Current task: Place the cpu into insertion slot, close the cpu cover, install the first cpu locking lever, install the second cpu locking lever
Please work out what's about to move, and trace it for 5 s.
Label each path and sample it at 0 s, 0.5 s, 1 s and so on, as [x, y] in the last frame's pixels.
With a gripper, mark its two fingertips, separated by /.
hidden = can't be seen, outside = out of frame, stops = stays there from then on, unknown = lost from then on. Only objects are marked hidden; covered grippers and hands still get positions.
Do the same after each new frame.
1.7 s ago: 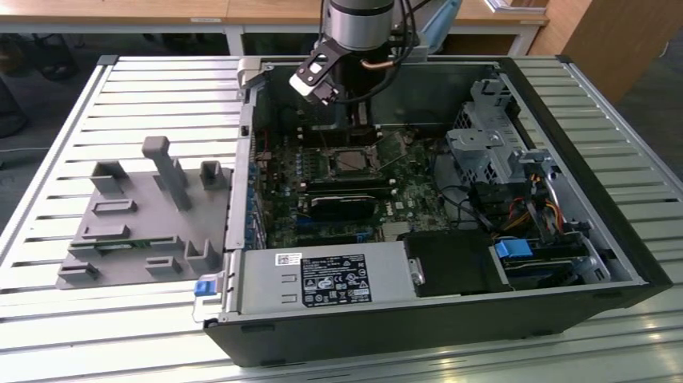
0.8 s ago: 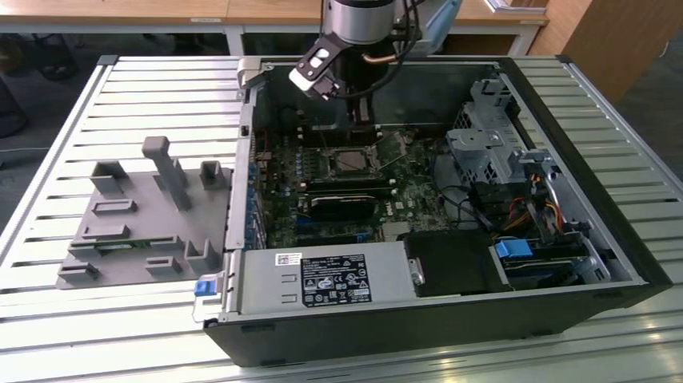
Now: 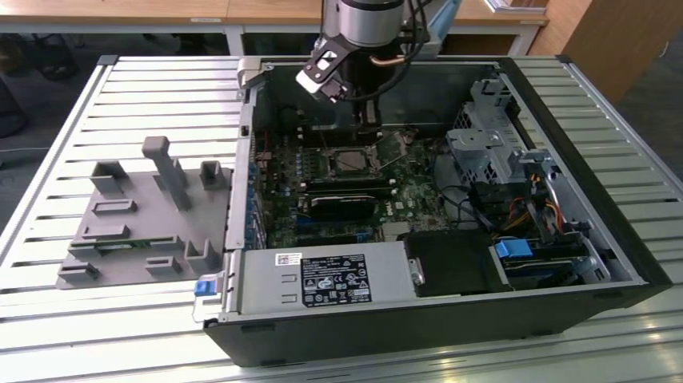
gripper: [361, 148]/[361, 148] [372, 147]/[372, 147] [380, 147]/[380, 146] [386, 146]/[386, 145] [390, 144]/[390, 144] [395, 144]/[395, 144] [396, 145]/[396, 144] [397, 145]/[397, 144] [399, 144]/[399, 144] stops

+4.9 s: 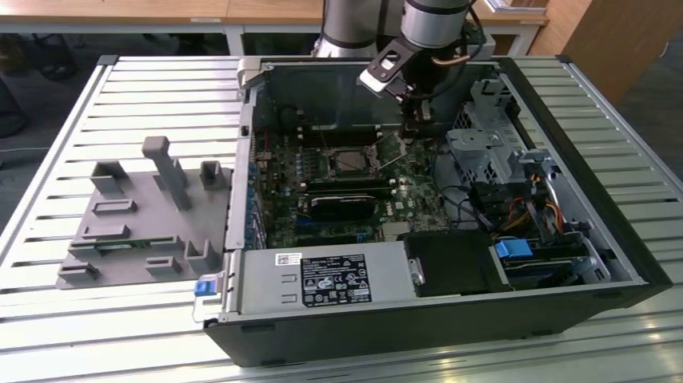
gripper: [404, 144]/[404, 144] [408, 144]/[408, 144] [410, 144]/[409, 144] [411, 145]/[411, 144] [411, 146]/[411, 145] [410, 148]/[410, 148] [407, 148]/[407, 148] [403, 149]/[403, 148] [399, 149]/[399, 149] [396, 150]/[396, 150] [391, 150]/[391, 150]

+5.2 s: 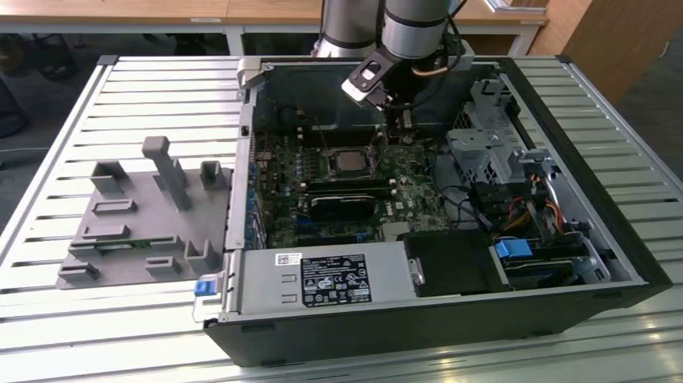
metal CPU socket cover: [377, 145] [371, 145] [355, 157] [351, 161] stops
gripper: [388, 150]/[388, 150] [380, 151]/[380, 151] [375, 152]/[374, 151] [370, 154]/[370, 153] [366, 155]/[366, 154] [362, 155]/[362, 155] [358, 155]/[358, 155] stops

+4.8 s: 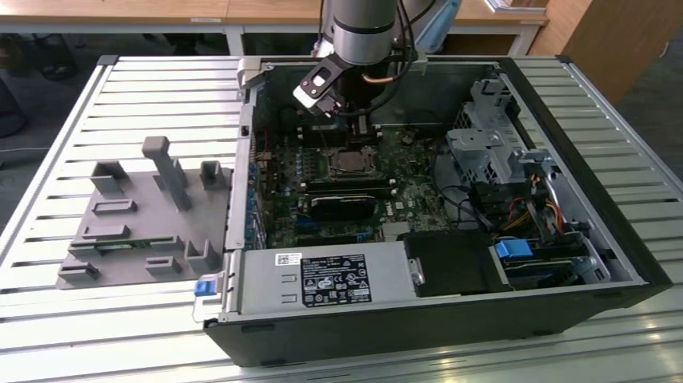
gripper: [353, 155]/[353, 155] [353, 154]/[353, 154] [353, 151]/[353, 151] [354, 147]/[354, 147] [355, 142]/[355, 142] stops

